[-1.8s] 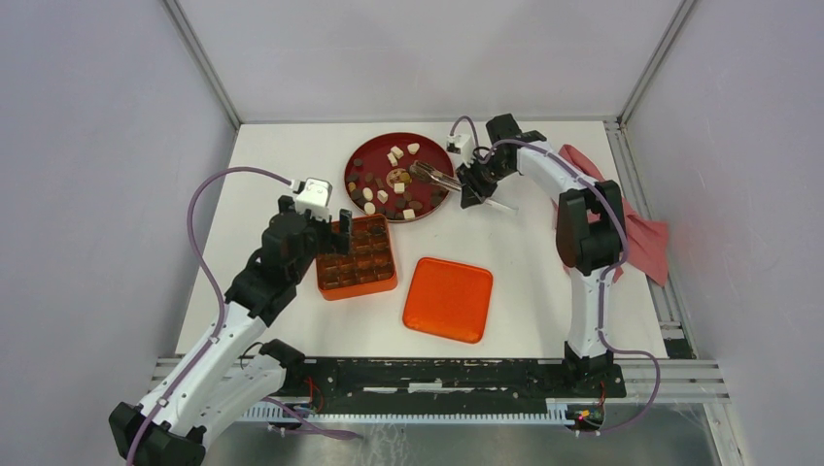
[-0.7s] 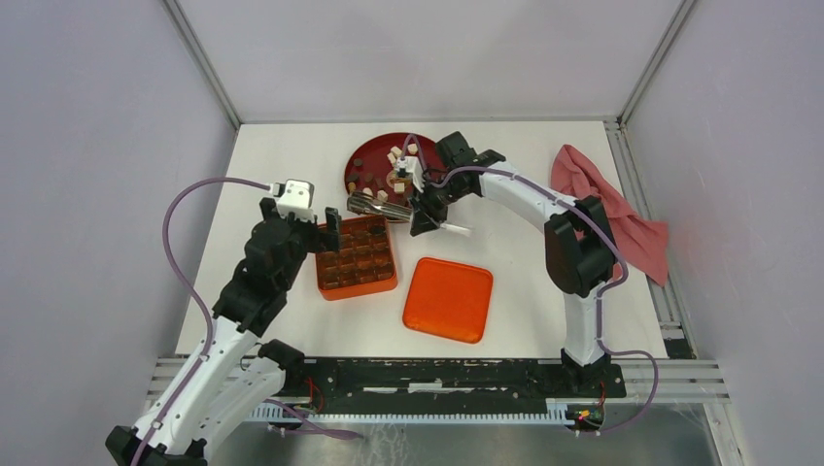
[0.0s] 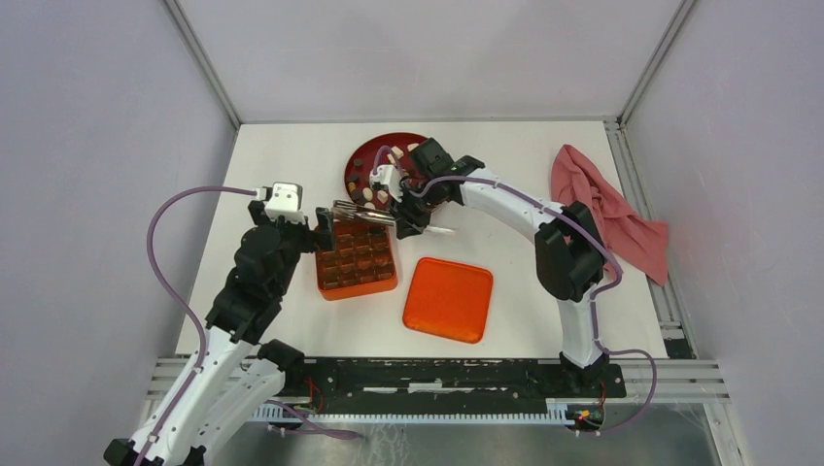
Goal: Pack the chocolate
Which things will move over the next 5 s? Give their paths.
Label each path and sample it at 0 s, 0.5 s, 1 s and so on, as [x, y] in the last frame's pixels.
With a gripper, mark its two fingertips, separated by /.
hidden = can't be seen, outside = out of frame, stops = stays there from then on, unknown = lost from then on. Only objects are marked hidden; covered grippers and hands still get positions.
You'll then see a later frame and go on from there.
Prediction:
metal tongs: [391, 220] [388, 228] [388, 229] [389, 230] [392, 225] [411, 204] [428, 191] [440, 192] [451, 193] stops
brown chocolate: [339, 209] [336, 219] [336, 222] stops
robot's right gripper: [397, 235]/[399, 227] [391, 243]/[392, 235] [393, 243]/[395, 234] [395, 246]/[397, 237] [394, 245]/[396, 235] [399, 226]/[401, 216] [440, 202]/[444, 194] [451, 210]/[455, 202] [453, 208]/[458, 200] stops

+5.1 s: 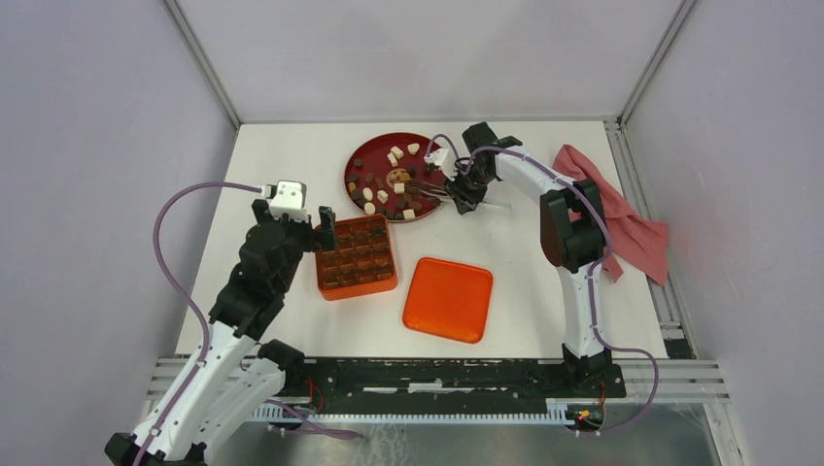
metal tongs: [458, 197] [456, 194] [451, 198] [447, 192] [444, 187] [434, 185] [388, 210] [378, 229] stops
white square chocolate: [399, 188] [399, 188] [399, 187] [397, 181] [395, 175] [383, 172] [331, 203] [325, 228] [328, 234] stops
robot's right gripper: [460, 211]/[464, 203] [458, 211]/[462, 201] [452, 213]/[456, 203] [445, 210]/[448, 202] [445, 208]/[449, 199] [437, 199]/[441, 190] [390, 228]/[391, 218] [380, 246]/[380, 236] stops

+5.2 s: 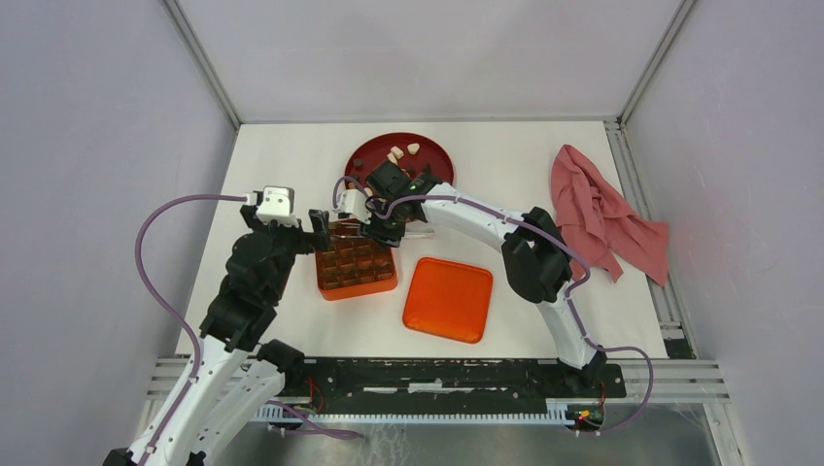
metal tongs: [379, 232] [379, 221] [413, 186] [451, 169] [464, 177] [466, 184] [465, 186] [465, 187] [463, 185] [459, 188] [455, 198]
dark chocolate: [427, 165] hidden hidden [427, 165] [427, 165] [427, 165] [427, 165] [427, 165] [422, 161] [415, 164] [405, 175]
robot's left gripper: [284, 207]/[326, 210] [284, 207]/[326, 210] [284, 207]/[326, 210] [285, 207]/[326, 211] [285, 207]/[326, 211] [285, 207]/[326, 211] [286, 207]/[327, 211] [286, 207]/[327, 211] [286, 207]/[328, 211] [287, 207]/[328, 211] [302, 210]/[339, 210]
robot's right gripper: [382, 245]/[383, 233] [382, 234]/[384, 223] [416, 201]/[420, 191] [450, 183]/[455, 175] [466, 191]/[472, 183] [465, 198]/[472, 190] [465, 201]/[473, 193] [466, 199]/[471, 193] [464, 197]/[469, 191] [460, 203]/[463, 197] [458, 201]/[460, 193]

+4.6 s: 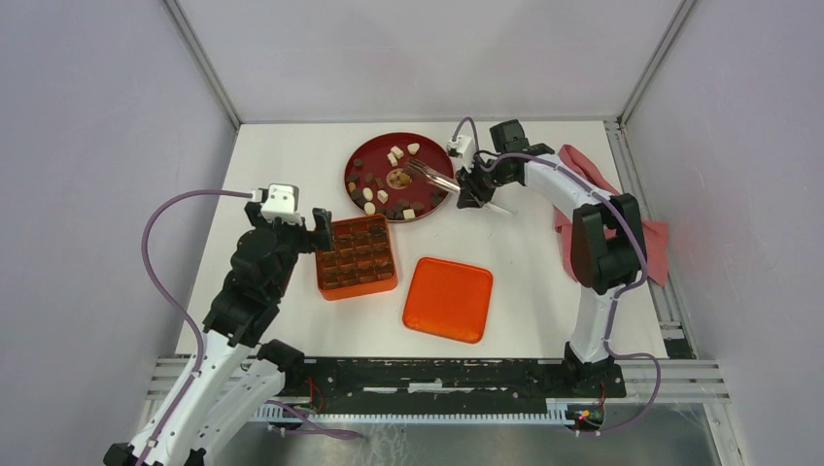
metal tongs: [458, 189] [454, 200] [449, 210] [449, 211] [449, 211] [450, 210] [457, 201] [448, 214] [441, 237] [448, 253] [447, 253]
orange compartment box: [355, 257] [355, 257] [355, 257] [355, 257] [356, 257] [358, 249] [353, 232] [360, 251] [364, 265] stops
brown chocolate: [339, 228] [339, 228] [339, 228] [339, 228] [339, 227] [340, 220] [337, 202] [345, 220] [349, 236] stops
white square chocolate: [328, 239] [328, 239] [328, 239] [328, 239] [328, 239] [328, 231] [323, 208] [332, 227] [338, 244] stops
dark chocolate: [413, 165] [403, 178] [394, 190] [393, 192] [393, 192] [392, 190] [398, 176] [388, 196] [383, 229] [390, 249] [389, 250]
robot's left gripper: [287, 208]/[328, 211] [301, 216]/[337, 213] [292, 250]/[309, 242] [308, 261]/[323, 253] [314, 254]/[321, 252] [320, 242]/[320, 242] [313, 223]/[313, 223] [322, 252]/[322, 252] [321, 260]/[336, 258] [308, 214]/[335, 212] [303, 220]/[332, 218]
robot's right gripper: [459, 204]/[462, 197] [454, 205]/[457, 197] [451, 227]/[453, 218] [451, 228]/[453, 219] [451, 228]/[452, 219] [451, 228]/[453, 219] [458, 220]/[460, 211] [452, 227]/[453, 218] [449, 249]/[449, 239] [455, 266]/[455, 256] [454, 263]/[454, 254]

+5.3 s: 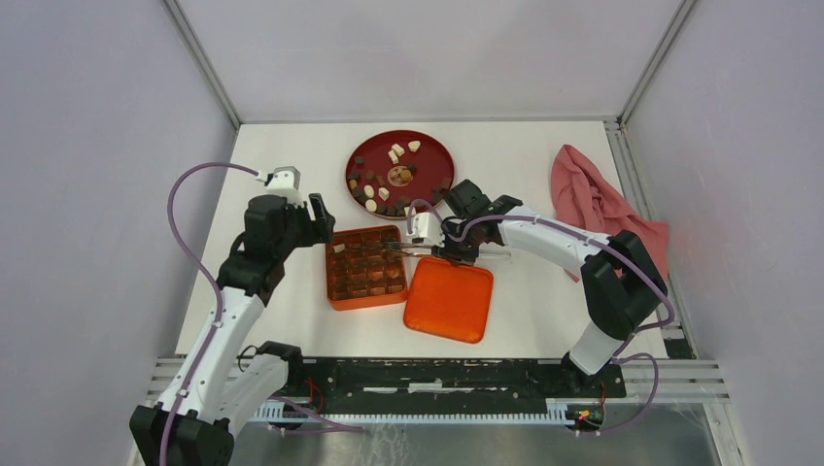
metal tongs: [445, 251] [445, 251] [445, 252] [453, 227] [455, 187] [456, 186] [453, 187] stops
robot's left gripper: [304, 220]/[332, 218] [304, 220]/[332, 218] [304, 221]/[332, 218] [307, 218]/[338, 217] [332, 191]/[363, 193] [320, 206]/[353, 208] stops
robot's right gripper: [453, 263]/[453, 254] [452, 264]/[453, 254] [452, 265]/[452, 254] [451, 254]/[452, 244] [459, 189]/[463, 180] [457, 200]/[462, 192] [456, 205]/[461, 196] [454, 200]/[459, 191] [450, 199]/[456, 189] [449, 197]/[454, 189] [451, 204]/[456, 196]

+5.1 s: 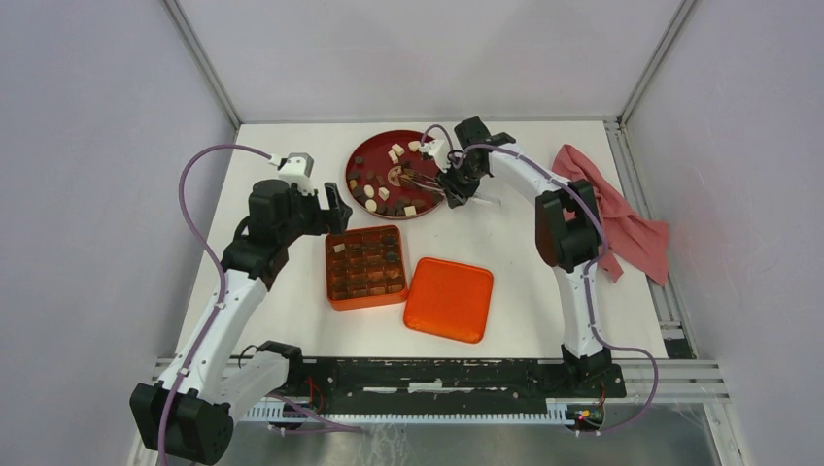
metal tongs: [448, 189] [452, 193] [449, 239] [438, 249] [432, 251] [431, 254] [428, 250] [445, 206] [436, 201] [430, 202] [427, 205]
caramel-coloured chocolate: [404, 176] [403, 178] [389, 234] [377, 249] [373, 253] stops
robot's right gripper: [452, 205]/[456, 197] [455, 209]/[459, 201] [452, 253]/[453, 242] [443, 264]/[443, 252] [437, 264]/[437, 252] [437, 268]/[437, 253] [432, 264]/[433, 253] [448, 221]/[452, 212] [437, 215]/[441, 208] [431, 216]/[436, 208] [427, 220]/[433, 211]

